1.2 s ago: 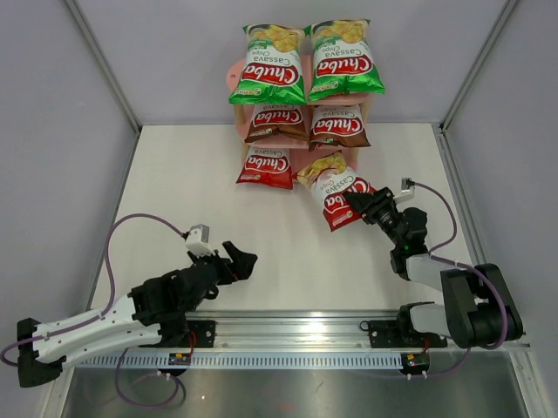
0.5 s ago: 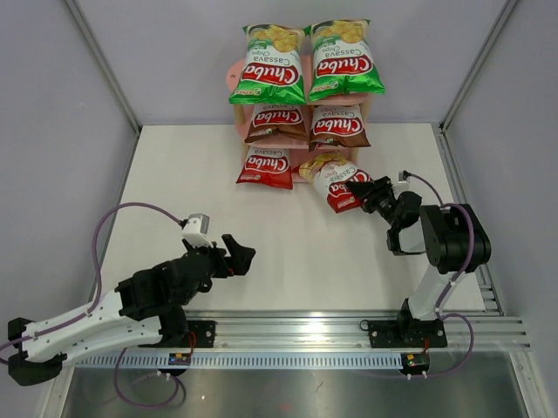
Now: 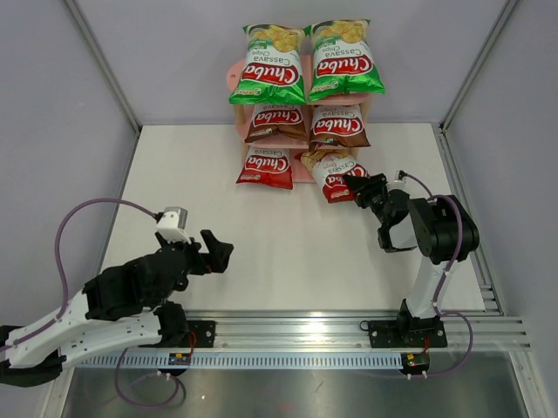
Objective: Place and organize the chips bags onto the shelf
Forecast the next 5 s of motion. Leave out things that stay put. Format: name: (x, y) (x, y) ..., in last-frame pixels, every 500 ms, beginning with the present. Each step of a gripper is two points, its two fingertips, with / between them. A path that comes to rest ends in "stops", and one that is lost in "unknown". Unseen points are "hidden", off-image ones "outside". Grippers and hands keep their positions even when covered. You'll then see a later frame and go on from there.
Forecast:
red Chuba chips bag: (334, 172) (335, 166) (332, 156) (329, 150) stops
robot's left gripper: (201, 244)/(231, 244) (179, 240)/(212, 243) (169, 240)/(201, 242) (162, 241)/(192, 242) (159, 240)/(189, 241) (159, 238)/(190, 238) (161, 237)/(194, 237) (162, 237)/(194, 237) (162, 237)/(194, 237) (169, 235)/(203, 235) (164, 228)/(197, 224)
robot's right gripper: (345, 176)/(347, 182) (342, 176)/(344, 182) (334, 165)/(336, 172) (331, 156)/(332, 163) (330, 157)/(334, 170) (332, 157)/(336, 175) (328, 158)/(333, 178) (327, 155)/(333, 176) (331, 170)/(338, 191) (344, 171)/(355, 190) (376, 182)/(402, 193)

